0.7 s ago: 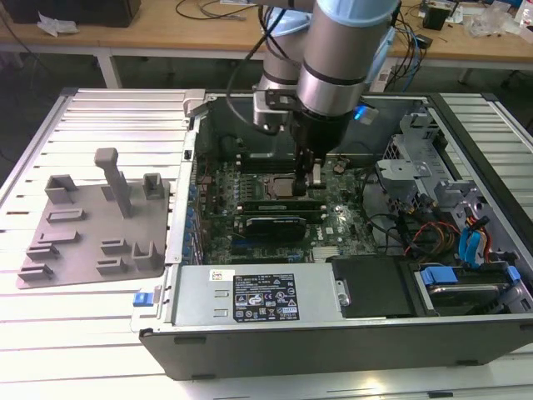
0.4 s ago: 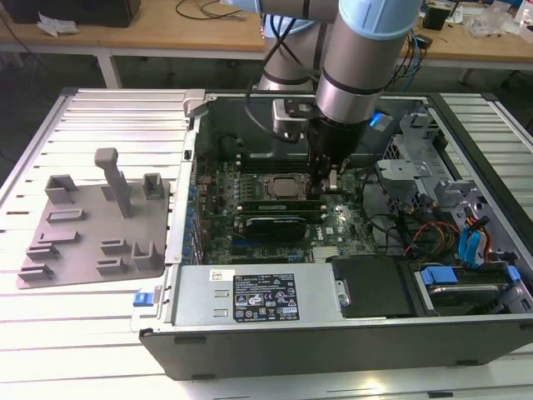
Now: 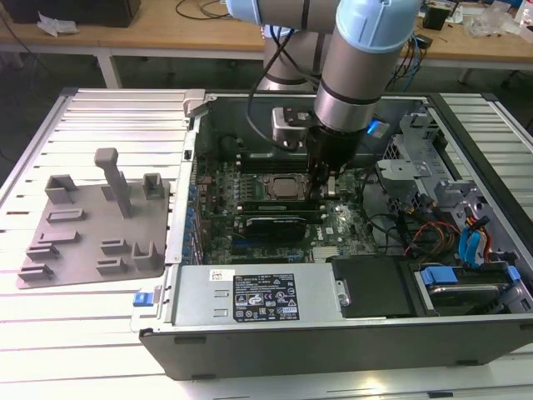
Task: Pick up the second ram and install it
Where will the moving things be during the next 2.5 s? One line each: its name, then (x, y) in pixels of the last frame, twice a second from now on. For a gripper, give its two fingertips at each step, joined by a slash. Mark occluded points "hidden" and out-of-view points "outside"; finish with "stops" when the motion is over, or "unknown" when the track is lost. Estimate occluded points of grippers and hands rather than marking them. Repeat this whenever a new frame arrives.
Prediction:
gripper: (307, 214)/(307, 214) (304, 211)/(304, 211) (285, 212)/(285, 212) (264, 217)/(264, 217) (267, 211)/(267, 211) (270, 195)/(270, 195)

